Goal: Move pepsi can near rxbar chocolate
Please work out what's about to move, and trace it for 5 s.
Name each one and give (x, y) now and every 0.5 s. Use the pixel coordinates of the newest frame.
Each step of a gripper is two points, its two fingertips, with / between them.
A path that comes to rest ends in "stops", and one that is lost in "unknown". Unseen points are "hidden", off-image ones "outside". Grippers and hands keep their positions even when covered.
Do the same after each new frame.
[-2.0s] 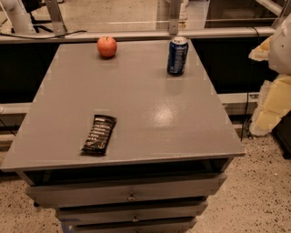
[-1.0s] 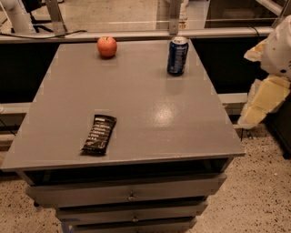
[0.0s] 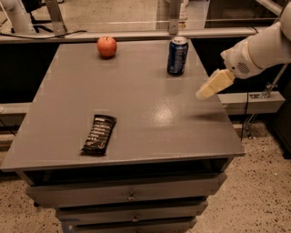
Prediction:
blue pepsi can: (178, 56) (178, 56) (178, 56) (178, 56) (179, 55) (180, 53) (182, 51) (185, 44) (182, 43) (174, 42) (158, 43)
white gripper with yellow fingers: (198, 96)/(222, 54) (185, 86)/(207, 51) (173, 76)/(193, 49) (163, 68)/(179, 47) (164, 65)/(174, 49) (168, 62)/(174, 51) (170, 59)/(176, 49) (171, 52)/(178, 42) (168, 51)/(175, 41) (159, 51)/(166, 40) (142, 51)/(150, 40)

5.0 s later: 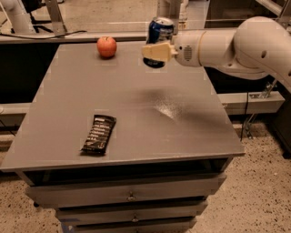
blue pepsi can: (158, 43) (148, 50) (138, 58) (139, 66) (141, 80) (138, 90) (135, 101) (131, 104) (127, 106) stops
white gripper with yellow fingers: (142, 51)/(150, 40) (130, 59)/(139, 47) (119, 66)/(128, 54) (120, 76)/(129, 62) (124, 91)/(131, 75) (122, 102)/(129, 85) (119, 113)/(126, 96) (116, 116)/(123, 98) (112, 118)/(119, 100) (111, 120)/(119, 99) (106, 128)/(121, 95)

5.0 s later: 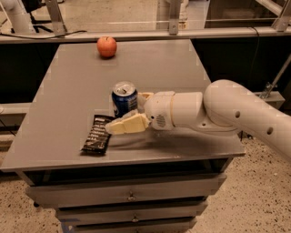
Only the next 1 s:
white gripper with yellow fingers: (106, 128)/(121, 95) (128, 121)/(149, 84) (150, 114)/(177, 73)

